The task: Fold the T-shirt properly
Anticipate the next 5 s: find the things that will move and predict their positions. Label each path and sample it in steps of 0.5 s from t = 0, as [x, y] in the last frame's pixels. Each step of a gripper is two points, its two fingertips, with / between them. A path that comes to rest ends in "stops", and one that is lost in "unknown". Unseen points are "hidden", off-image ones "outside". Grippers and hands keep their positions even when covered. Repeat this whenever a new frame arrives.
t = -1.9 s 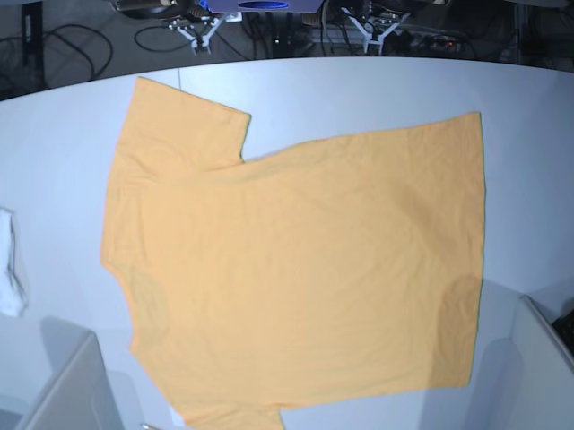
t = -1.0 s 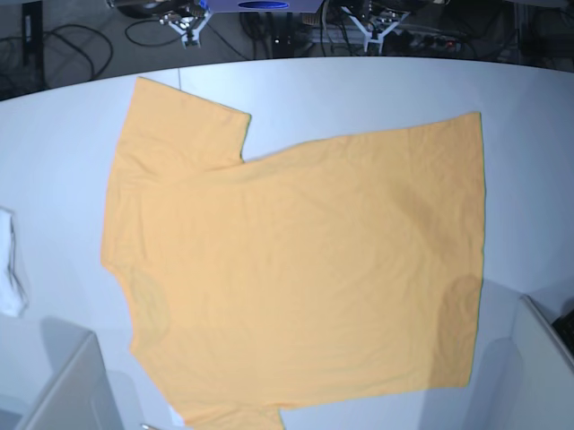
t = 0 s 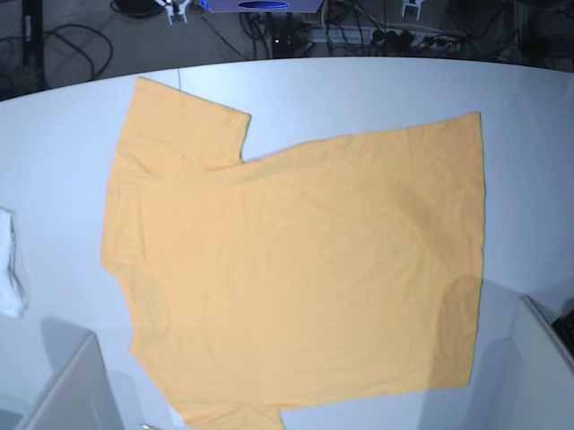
robot's left gripper: outside outside [467, 16]/[467, 16] [466, 53]/[466, 53] [476, 63]/[476, 63] [500, 76]/[476, 86] [500, 82]/[477, 93] [516, 85]/[503, 103] [489, 113]/[479, 132] [467, 129]/[460, 145] [462, 131]/[462, 132]
robot's right gripper: outside outside [72, 50]/[72, 50] [75, 133]/[74, 132] [122, 156]/[95, 150] [130, 147]/[105, 134] [151, 145]/[129, 137] [141, 133]/[140, 133] stops

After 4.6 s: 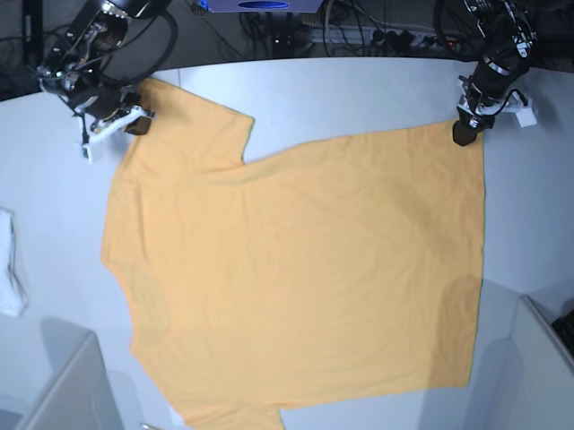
yellow T-shirt: [290, 263] [289, 254] [287, 245] [286, 244] [287, 252] [288, 266] [290, 275] [292, 283] [292, 286] stops
robot's left gripper: [465, 128]/[460, 141] [462, 131]/[462, 132] [472, 117]/[472, 117] [476, 133]/[476, 134] [485, 157]/[484, 157] [482, 178]/[481, 179] [472, 202]/[471, 202] [476, 215]/[475, 216] [475, 230]/[474, 231] [478, 232]/[477, 233] [480, 235]/[480, 235]
robot's right gripper: [140, 132]/[139, 131] [137, 127]/[137, 127] [126, 107]/[125, 107] [117, 127]/[117, 127] [114, 157]/[113, 156] [111, 197]/[110, 197] [120, 223]/[120, 223] [137, 256]/[136, 256] [151, 279]/[150, 279] [150, 290]/[149, 290] [161, 295]/[160, 295]

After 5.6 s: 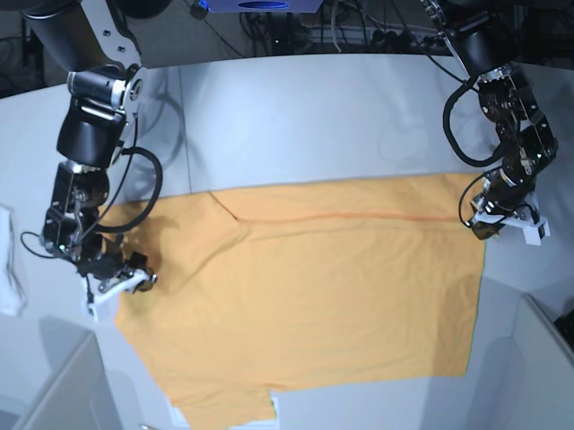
yellow T-shirt: [293, 288] [293, 288] [293, 288] [293, 288] [293, 288] [293, 288] [293, 274] [290, 242] [289, 217] [288, 204] [286, 199]
robot's left gripper: [484, 233]/[478, 238] [538, 217]/[512, 244] [520, 166]/[500, 191] [501, 165]/[486, 191] [481, 188]/[469, 213] [467, 191]/[467, 192] [472, 172]/[472, 173] [479, 152]/[478, 152] [477, 111]/[476, 112] [479, 103]/[478, 104] [476, 95]/[475, 96]
robot's right gripper: [148, 292]/[139, 287] [85, 274]/[76, 266] [90, 217]/[78, 195] [109, 230]/[100, 208] [108, 233]/[99, 211] [107, 225]/[104, 216] [105, 203]/[104, 202] [89, 165]/[88, 164] [89, 132]/[88, 131] [88, 121]/[87, 120] [84, 118]/[83, 117]

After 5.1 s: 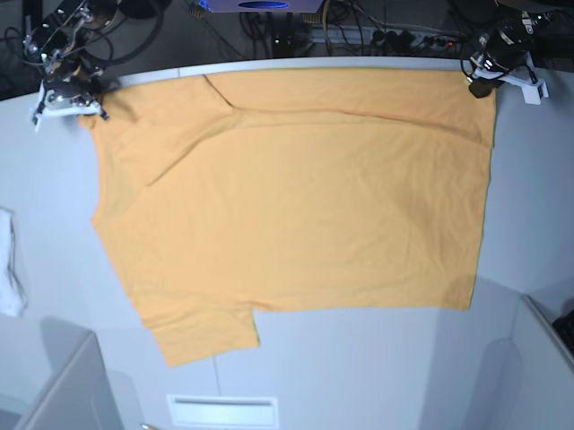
robot's left gripper: [477, 95]/[476, 96] [486, 92]/[470, 104] [551, 109]/[528, 129] [524, 182]/[524, 182] [535, 179]/[535, 179] [533, 172]/[533, 172] [532, 171]/[532, 171] [513, 172]/[513, 172] [523, 249]/[513, 255] [508, 285]/[475, 301] [481, 288]/[447, 301]
robot's right gripper: [86, 115]/[85, 114] [75, 128]/[70, 122] [60, 177]/[55, 171] [88, 292]/[81, 286] [120, 327]/[99, 307] [133, 307]/[109, 292] [150, 309]/[124, 297] [141, 303]/[140, 302] [140, 303]/[139, 303] [140, 303]/[139, 303] [136, 301]/[135, 301]

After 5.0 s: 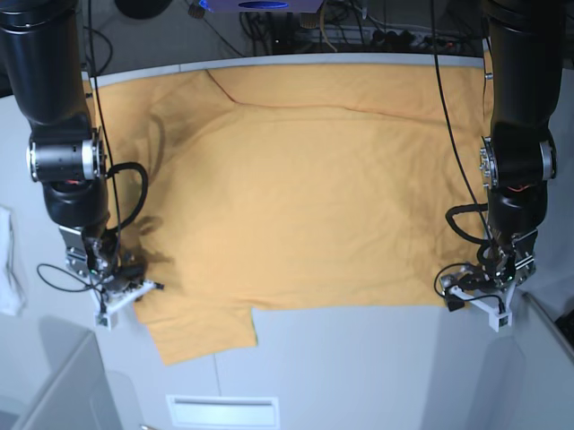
yellow T-shirt: [285, 196] [284, 197] [283, 199] [282, 197] [281, 194] [280, 190] [279, 179] [277, 168] [274, 159] [271, 152] [270, 149]
robot's left gripper: [481, 288]/[447, 301] [461, 291]/[455, 293] [450, 302]/[449, 303] [465, 291]/[463, 291] [467, 289]/[466, 289] [467, 293]/[466, 293] [471, 269]/[469, 269] [472, 248]/[471, 248] [471, 233]/[469, 233] [467, 208]/[465, 208] [465, 191]/[463, 191]
robot's right gripper: [136, 301]/[135, 301] [135, 301]/[134, 301] [125, 313]/[124, 313] [125, 306]/[124, 305] [123, 306]/[122, 306] [103, 304]/[102, 304] [99, 281]/[98, 280] [99, 255]/[98, 255] [89, 226]/[88, 226] [75, 206]/[74, 205] [79, 185]/[77, 185]

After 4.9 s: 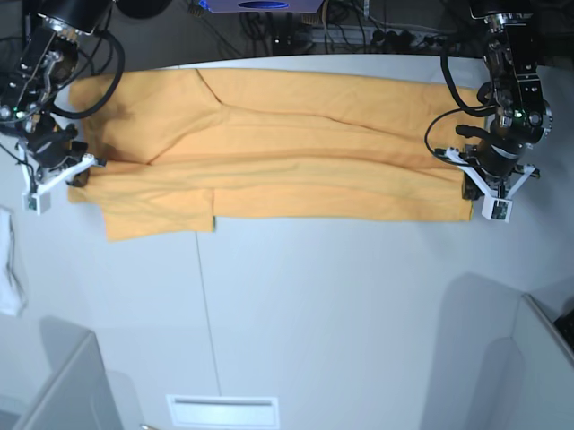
yellow T-shirt: [270, 149] [270, 148] [268, 140] [267, 136] [266, 132] [265, 128] [265, 125] [265, 125] [275, 146] [287, 172] [294, 181]
robot's left gripper: [466, 196]/[464, 196] [464, 189]/[463, 188] [473, 164]/[472, 164] [473, 155]/[471, 154] [472, 144]/[470, 143] [472, 146]/[470, 145] [472, 146]/[470, 145] [490, 180]/[462, 176] [440, 170]/[439, 170] [455, 185]/[455, 185] [481, 201]/[480, 201]
robot's right gripper: [79, 189]/[78, 188] [78, 181]/[76, 181] [70, 166]/[69, 166] [64, 154]/[63, 154] [74, 133]/[73, 133] [59, 129]/[58, 128] [72, 114]/[71, 114] [68, 127]/[56, 124] [108, 120]/[108, 120] [130, 187]/[130, 187] [134, 223]/[134, 223]

